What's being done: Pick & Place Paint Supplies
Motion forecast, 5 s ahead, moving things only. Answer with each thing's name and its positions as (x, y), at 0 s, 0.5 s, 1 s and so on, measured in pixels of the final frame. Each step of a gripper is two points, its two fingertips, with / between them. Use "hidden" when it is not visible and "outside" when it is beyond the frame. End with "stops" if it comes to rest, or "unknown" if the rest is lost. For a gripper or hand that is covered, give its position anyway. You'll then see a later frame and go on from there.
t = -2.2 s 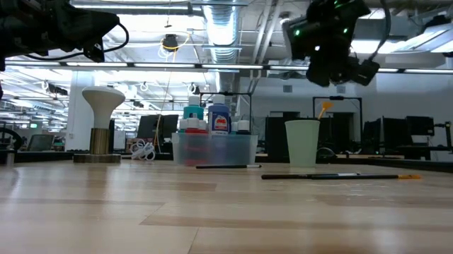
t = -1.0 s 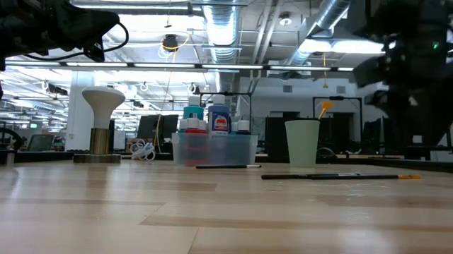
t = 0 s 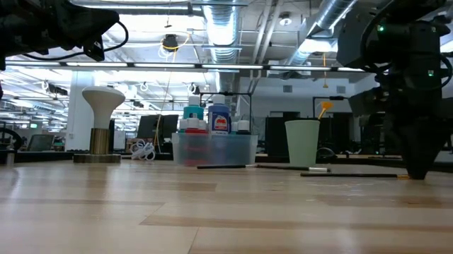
black paintbrush with orange tip: (360, 176) (339, 107) (319, 89) (316, 104) (305, 140) (302, 136) stops
black paintbrush with silver ferrule: (293, 168) (302, 166) stops
robot's right gripper: (427, 182)/(426, 181) (374, 103)/(374, 103) (341, 74)/(341, 74) (333, 82)/(333, 82) (338, 86)/(333, 83) (348, 83)/(344, 79) (351, 119)/(355, 117) (328, 147)/(332, 145) (332, 160)/(335, 157) (335, 167)/(338, 165) (332, 173)/(334, 171)

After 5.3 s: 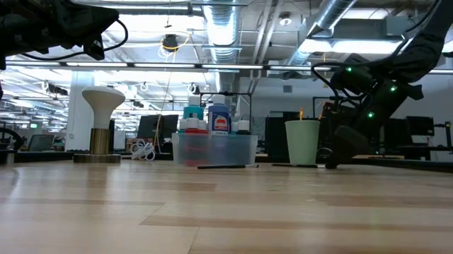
black paintbrush with silver ferrule: (304, 166) (306, 167) (319, 139) (300, 78) (331, 103) (327, 109) (322, 108) (309, 130) (304, 138) stops
robot's right gripper: (333, 175)/(334, 174) (340, 177)/(340, 177) (345, 136)/(345, 136) (326, 71)/(326, 71) (347, 84)/(347, 84) (341, 91)/(341, 91) (333, 89)/(333, 89) (330, 89)/(325, 85) (420, 61)/(406, 70) outside outside

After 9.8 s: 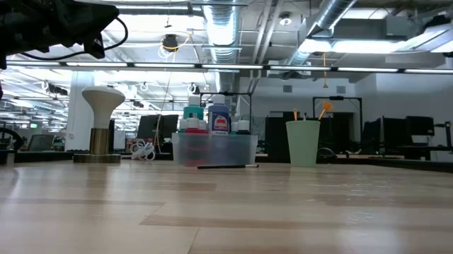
robot's right gripper: outside outside outside outside outside outside outside (364, 75)/(364, 75) (332, 8)/(332, 8) outside (299, 2)/(299, 2)

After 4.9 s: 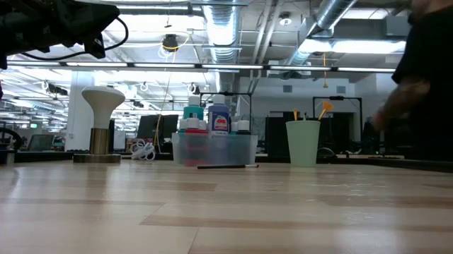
black paintbrush with silver ferrule: (228, 167) (228, 167) (228, 167) (228, 167) (228, 167) (228, 167) (229, 167) (235, 167) (328, 176) (375, 178) (389, 179)
black paintbrush with gold ferrule: hidden (290, 90) (290, 101) (293, 119) (299, 134) (304, 135) stops
robot's right gripper: outside (284, 44)/(284, 44) (280, 77)/(280, 77) (281, 71)/(285, 72) (273, 84)/(272, 85) (232, 127)/(232, 127) (232, 158)/(232, 158) (238, 166)/(238, 166) (259, 157)/(259, 157) (385, 117)/(390, 115) (378, 150)/(405, 152)

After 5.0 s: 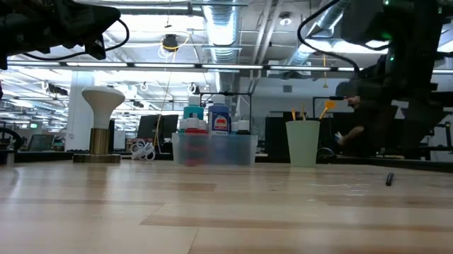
black paintbrush with silver ferrule: (389, 179) (395, 179) (407, 178) (359, 174) (311, 176) (264, 179) (233, 181) (239, 174) (282, 126) (311, 38) (298, 58)
robot's right gripper: (378, 150)/(405, 152) (388, 185)/(410, 184) (389, 182)/(390, 182) (328, 118)/(328, 118) (294, 101)/(294, 101) (231, 132)/(240, 133) (193, 178)/(214, 174) (219, 188)/(220, 187) (227, 117)/(227, 117) (283, 21)/(283, 21) (285, 35)/(285, 35)

